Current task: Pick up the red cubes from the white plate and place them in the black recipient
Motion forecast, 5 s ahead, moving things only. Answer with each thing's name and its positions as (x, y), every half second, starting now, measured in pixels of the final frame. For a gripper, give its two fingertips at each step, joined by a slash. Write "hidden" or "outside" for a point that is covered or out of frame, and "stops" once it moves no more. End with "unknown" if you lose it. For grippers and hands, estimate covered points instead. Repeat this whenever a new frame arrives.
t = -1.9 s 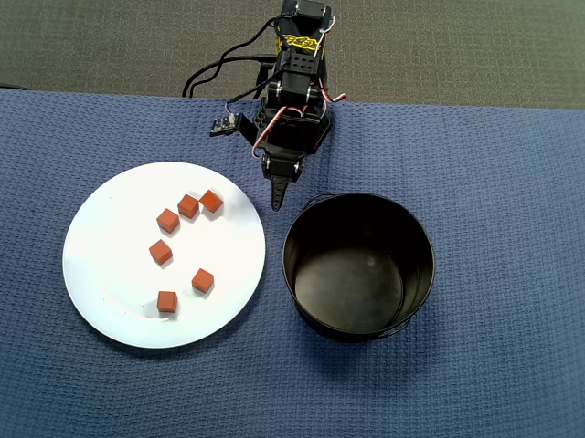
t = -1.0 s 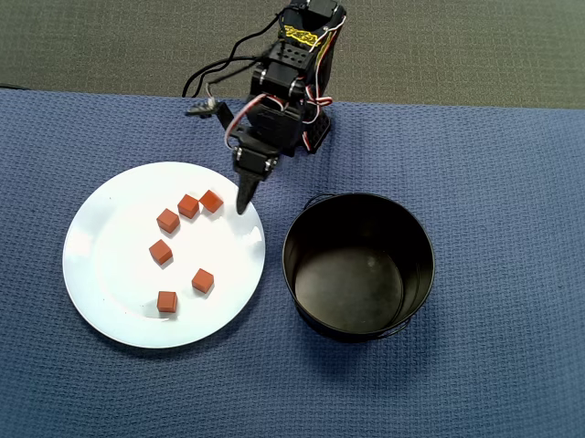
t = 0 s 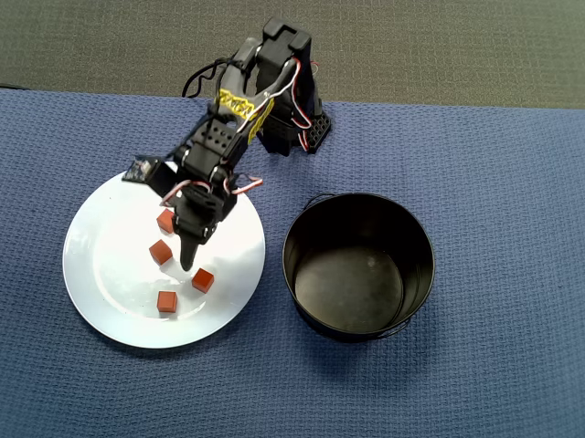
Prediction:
red cube: (203, 281) (203, 281) (203, 281) hidden (241, 251) (353, 266) (391, 290) stops
gripper: (208, 239)/(195, 261) (213, 264)/(202, 284) (216, 273)/(206, 291) (215, 274)/(214, 277) (239, 246)/(237, 248) (365, 251)/(370, 265) (235, 249)/(230, 275) (181, 261)/(179, 288) (169, 284)/(167, 305) (166, 294)/(163, 309) (166, 293)/(165, 296)

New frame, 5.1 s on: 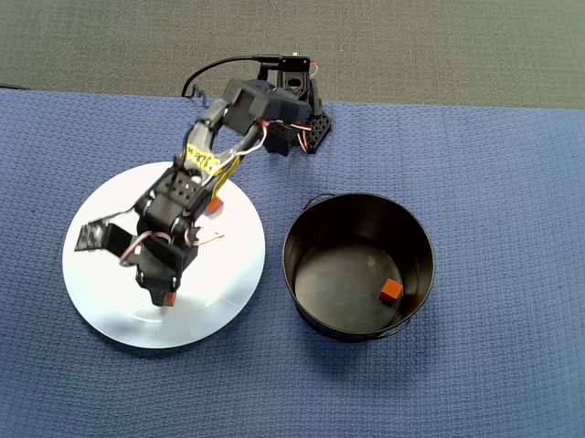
red cube: (391, 290) (391, 290) (392, 291) (393, 293) (393, 293) (393, 293) (393, 293) (393, 294) (391, 298) (389, 303) (388, 306)
red cube: (165, 297) (235, 247) (342, 255) (379, 280) stops
red cube: hidden (161, 252) (161, 252) (161, 252) (161, 252) (161, 252) (160, 251) (174, 250) (252, 254) (330, 258) (376, 262)
gripper: (165, 292)/(164, 295) (212, 236)/(211, 238) (336, 238)/(348, 252) (192, 236)/(195, 259) (146, 233)/(157, 249) (145, 240)/(155, 255) (145, 248)/(155, 261) (151, 249)/(153, 252) (171, 239)/(172, 241) (325, 228)/(328, 230) (228, 233)/(241, 256)

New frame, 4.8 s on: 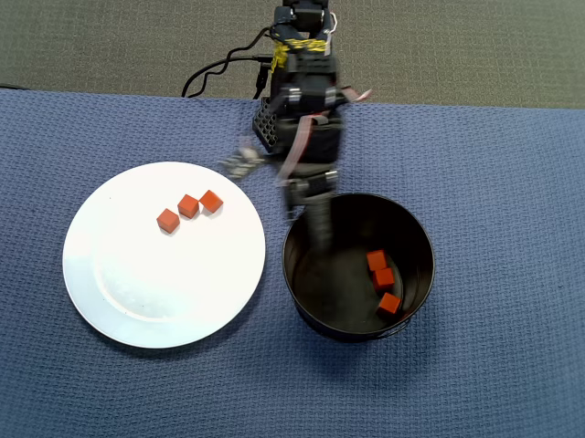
red cube: (168, 221) (168, 221) (168, 221) (168, 221) (164, 216) (174, 223) (259, 234) (361, 245) (357, 252) (353, 258) (350, 263)
gripper: (299, 229)/(320, 253) (175, 217)/(190, 239) (157, 215)/(179, 237) (152, 219)/(171, 236) (154, 219)/(159, 223) (160, 226)/(161, 228) (268, 236)/(268, 238) (296, 218)/(321, 239) (176, 206)/(191, 230) (153, 199)/(173, 218) (165, 201)/(185, 218)

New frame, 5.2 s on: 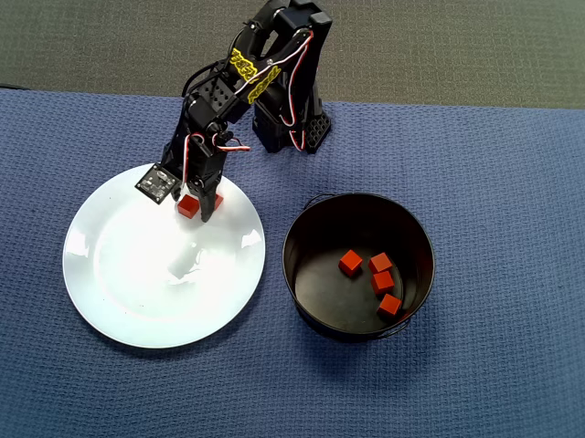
red cube: (350, 263) (350, 263) (350, 263) (356, 263) (365, 267) stops
red cube: (188, 206) (181, 214) (238, 224) (342, 248) (350, 245) stops
red cube: (211, 200) (211, 200) (211, 200) (211, 200) (211, 200) (211, 200) (211, 200) (211, 200) (213, 203) (249, 222) (285, 241)
gripper: (176, 205)/(193, 218) (174, 216)/(175, 218) (231, 228)/(231, 230) (325, 218)/(345, 234) (217, 206)/(227, 231) (172, 200)/(191, 221) (191, 206)/(210, 224) (198, 207)/(213, 222) (205, 205)/(213, 212) (202, 213)/(204, 215) (232, 234)/(232, 236)

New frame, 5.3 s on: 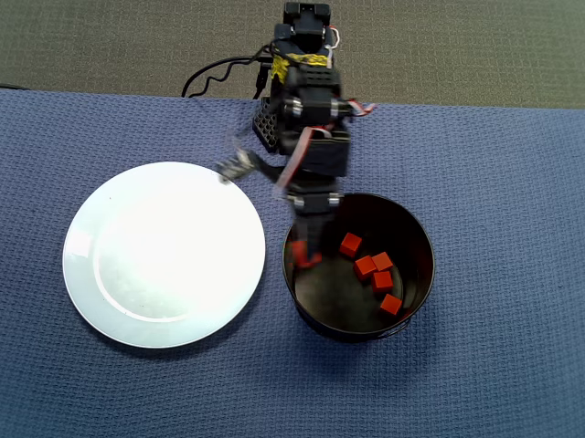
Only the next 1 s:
red cube: (306, 253) (331, 273) (356, 293)
gripper: (305, 251)/(306, 254) (267, 238)/(269, 254) (259, 212)/(258, 217)

